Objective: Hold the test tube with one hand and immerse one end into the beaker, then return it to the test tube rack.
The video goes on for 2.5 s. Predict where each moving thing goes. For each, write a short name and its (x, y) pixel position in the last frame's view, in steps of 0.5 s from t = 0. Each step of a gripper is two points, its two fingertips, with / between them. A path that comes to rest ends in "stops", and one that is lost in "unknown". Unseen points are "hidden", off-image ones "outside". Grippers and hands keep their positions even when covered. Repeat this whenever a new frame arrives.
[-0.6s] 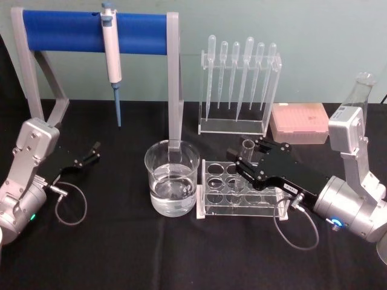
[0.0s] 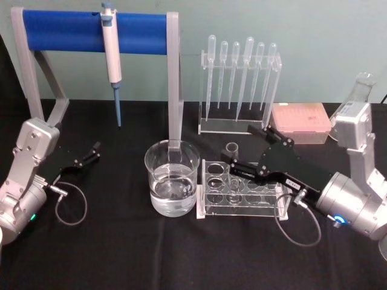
robot's right gripper: (224, 158)/(249, 132) (239, 117)/(271, 98) (280, 113)/(318, 105) (289, 125)/(326, 119) stops

